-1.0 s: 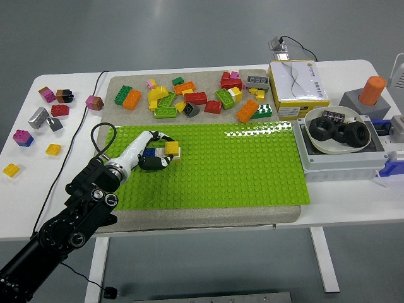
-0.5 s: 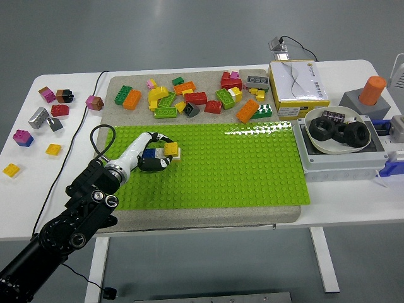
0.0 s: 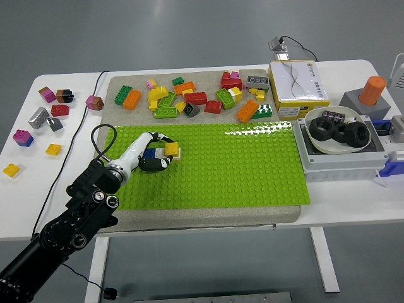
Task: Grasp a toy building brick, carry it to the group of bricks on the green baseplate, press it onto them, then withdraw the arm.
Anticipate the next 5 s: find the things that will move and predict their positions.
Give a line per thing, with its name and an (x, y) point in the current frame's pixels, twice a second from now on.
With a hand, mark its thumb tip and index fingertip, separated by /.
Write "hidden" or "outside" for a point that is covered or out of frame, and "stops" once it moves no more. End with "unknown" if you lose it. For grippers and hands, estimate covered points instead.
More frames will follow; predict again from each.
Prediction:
white and black robot hand: (172, 157)/(174, 142) (173, 157)/(175, 142) (172, 157)/(175, 143) (173, 159)/(174, 142) (174, 157)/(175, 136) (176, 149)/(177, 126) (148, 131)/(151, 105) (172, 141)/(157, 126) (177, 142)/(162, 138) (186, 149)/(170, 145) (188, 153)/(174, 147)

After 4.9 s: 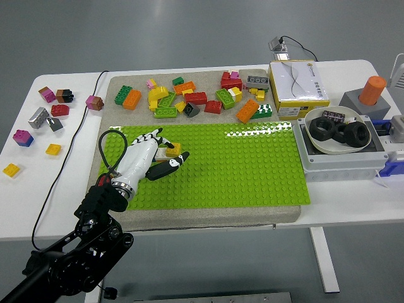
white and black robot hand: (188, 153)/(174, 147) (189, 155)/(175, 148) (188, 156)/(175, 147) (188, 157)/(174, 147) (188, 156)/(174, 147) (188, 154)/(174, 146) (185, 155)/(173, 148) (184, 154)/(172, 146) (167, 144)/(152, 134) (107, 143)/(88, 133) (102, 147)/(100, 145)

